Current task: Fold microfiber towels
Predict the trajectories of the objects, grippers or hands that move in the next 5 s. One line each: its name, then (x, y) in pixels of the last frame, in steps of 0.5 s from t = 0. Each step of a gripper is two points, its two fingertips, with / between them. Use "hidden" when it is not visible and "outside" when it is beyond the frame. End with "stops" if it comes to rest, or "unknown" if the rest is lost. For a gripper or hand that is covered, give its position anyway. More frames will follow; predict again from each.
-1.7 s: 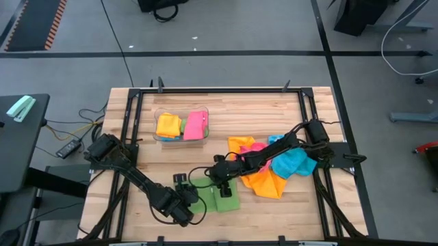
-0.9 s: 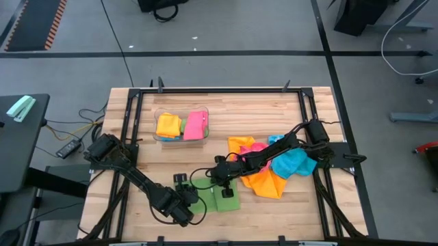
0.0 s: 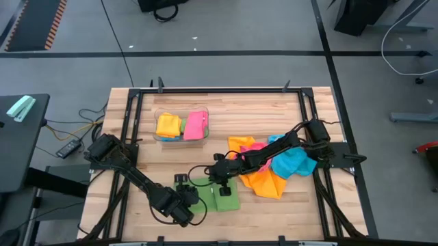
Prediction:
robot's left gripper: (192, 191)/(192, 196) (192, 191)/(192, 196) (192, 191)/(192, 196) (192, 191)/(192, 196) (192, 191)/(192, 196) (192, 192)/(192, 197) (196, 194)/(196, 199) (198, 194)/(198, 199) (198, 194)/(198, 199) (206, 191)/(207, 196) (220, 185)/(220, 190)
robot's right gripper: (209, 180)/(209, 179) (210, 186)/(209, 178) (214, 182)/(213, 178) (213, 181)/(212, 179) (212, 183)/(212, 181) (214, 182)/(214, 180) (214, 185)/(216, 179) (218, 184)/(219, 176) (222, 192)/(221, 182) (224, 196)/(223, 186) (228, 204)/(227, 195)

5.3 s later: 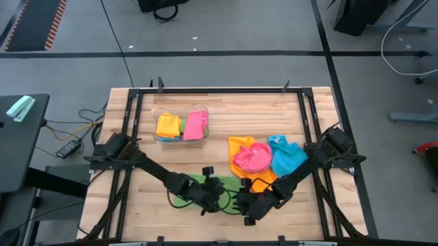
green microfiber towel: (208, 193) (207, 192) (207, 192) (206, 193) (206, 194) (208, 198) (214, 200) (219, 202) stops
robot's left gripper: (225, 185)/(225, 190) (222, 190)/(222, 194) (219, 191)/(219, 196) (218, 191)/(218, 196) (218, 191)/(218, 196) (221, 198)/(220, 203) (217, 202)/(217, 207) (206, 203)/(205, 207) (206, 202)/(206, 205) stops
robot's right gripper: (232, 207)/(232, 198) (240, 206)/(237, 197) (241, 201)/(235, 197) (234, 200)/(228, 198) (231, 201)/(230, 200) (236, 205)/(235, 204) (242, 207)/(241, 206) (251, 214)/(249, 213) (254, 218)/(252, 217) (244, 214)/(242, 212) (233, 211)/(231, 210)

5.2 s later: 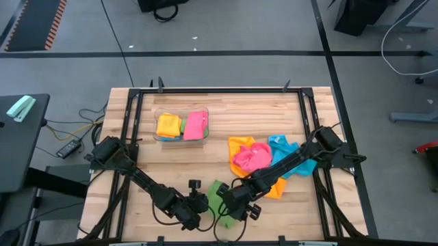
green microfiber towel: (218, 204) (218, 204) (218, 204) (218, 204) (219, 205) (219, 205) (219, 205) (221, 206) (223, 207) (225, 209) (227, 209)
robot's left gripper: (207, 200)/(207, 203) (210, 202)/(210, 204) (219, 214)/(218, 217) (216, 225)/(216, 227) (201, 217)/(201, 219) (197, 208)/(197, 209) (199, 206)/(199, 207) (200, 207)/(200, 208) (210, 210)/(210, 211) (215, 199)/(215, 200) (213, 195)/(213, 195)
robot's right gripper: (232, 211)/(230, 210) (233, 215)/(232, 214) (230, 209)/(228, 207) (228, 212)/(227, 210) (224, 211)/(223, 209) (221, 208)/(220, 207) (221, 206)/(219, 205) (233, 218)/(231, 216) (239, 225)/(238, 223) (244, 228)/(243, 227) (246, 237)/(241, 231)

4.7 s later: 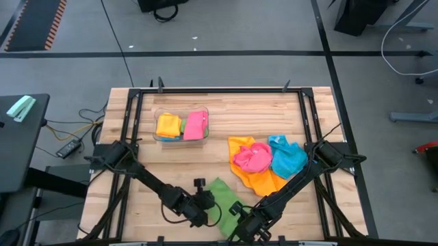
green microfiber towel: (226, 209) (227, 209) (219, 200) (211, 191) stops
robot's left gripper: (214, 198)/(214, 198) (213, 195)/(213, 195) (207, 187)/(207, 187) (195, 178)/(195, 178) (188, 185)/(188, 185) (179, 179)/(177, 186) (180, 176)/(177, 181) (182, 173)/(180, 176) (182, 177)/(181, 179) (179, 181)/(178, 188) (179, 191)/(179, 196)
robot's right gripper: (243, 229)/(242, 228) (248, 243)/(242, 236) (240, 225)/(235, 218) (240, 212)/(235, 204) (240, 207)/(235, 200) (234, 200)/(230, 193) (234, 199)/(230, 191) (234, 192)/(231, 186) (224, 176)/(224, 171) (203, 171)/(204, 164) (196, 158)/(199, 148)

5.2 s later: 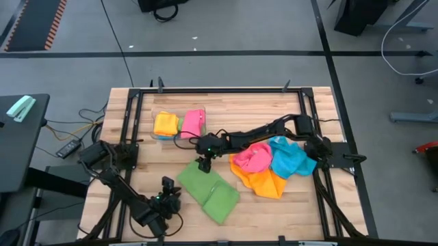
green microfiber towel: (208, 190) (208, 190) (208, 190) (208, 189) (208, 188) (210, 184) (212, 181) (214, 183) (218, 185) stops
robot's left gripper: (181, 189)/(180, 194) (181, 188)/(181, 193) (181, 187)/(180, 192) (177, 193)/(177, 197) (178, 196)/(178, 200) (178, 180)/(179, 183) (179, 185)/(179, 187) stops
robot's right gripper: (196, 160)/(199, 151) (197, 163)/(201, 153) (199, 166)/(201, 162) (201, 167)/(201, 167) (197, 165)/(197, 165) (198, 161)/(198, 161) (210, 170)/(209, 170) (219, 176)/(219, 176) (228, 182)/(228, 182) (231, 185)/(230, 184) (232, 186)/(230, 184)

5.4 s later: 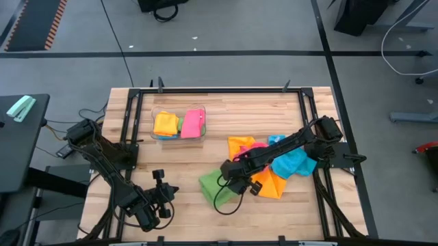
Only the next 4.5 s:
robot's right gripper: (237, 187)/(234, 184) (235, 191)/(231, 188) (220, 196)/(214, 185) (214, 205)/(209, 193) (214, 203)/(210, 192) (214, 196)/(212, 190) (213, 202)/(213, 201) (219, 210)/(219, 209) (227, 209)/(224, 206) (236, 210)/(231, 202)

